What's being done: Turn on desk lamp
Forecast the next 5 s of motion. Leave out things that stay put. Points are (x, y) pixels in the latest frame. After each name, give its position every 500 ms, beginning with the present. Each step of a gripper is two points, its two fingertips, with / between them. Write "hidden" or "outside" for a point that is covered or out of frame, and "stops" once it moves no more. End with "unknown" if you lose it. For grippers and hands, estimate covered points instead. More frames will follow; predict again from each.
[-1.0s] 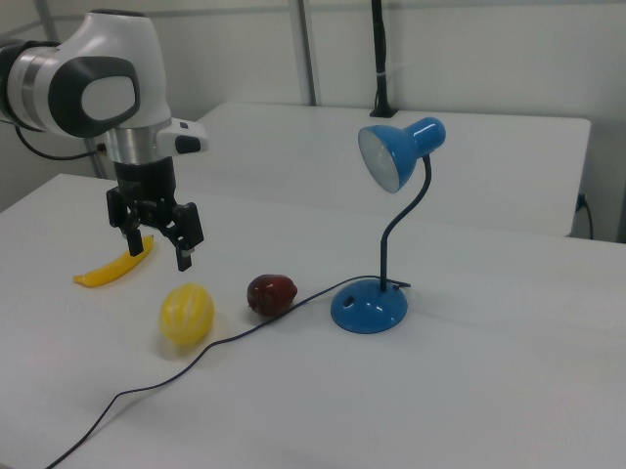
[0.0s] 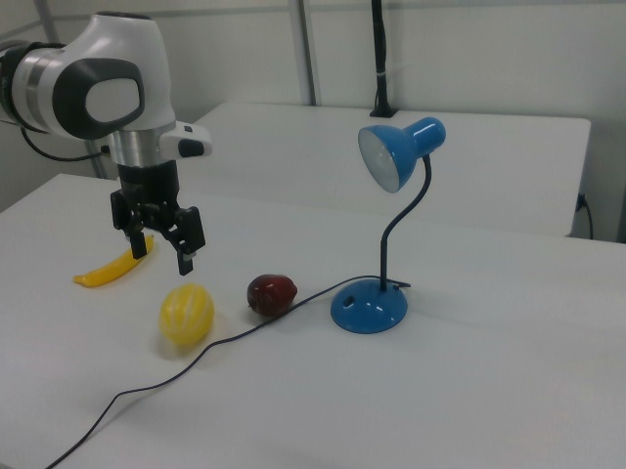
robot gripper: (140, 256)/(186, 273) (181, 274)/(197, 280) (240, 289)/(244, 290) (288, 298)/(292, 300) (317, 305)/(321, 306) (337, 303)/(341, 304) (352, 299)/(356, 300) stops

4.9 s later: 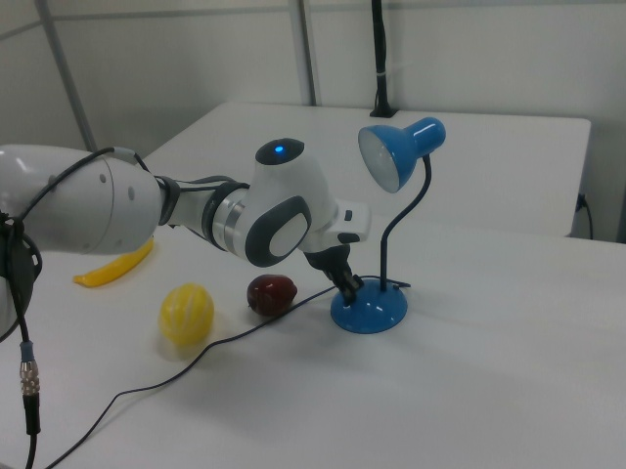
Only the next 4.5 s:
robot gripper: (349, 298)/(353, 300) (350, 298)/(354, 300) (351, 298)/(355, 300) (352, 296)/(356, 298) (352, 294)/(356, 295) (327, 294)/(331, 296) (279, 299)/(284, 301) (239, 289)/(254, 294) (202, 275)/(230, 284) (165, 260)/(206, 274)

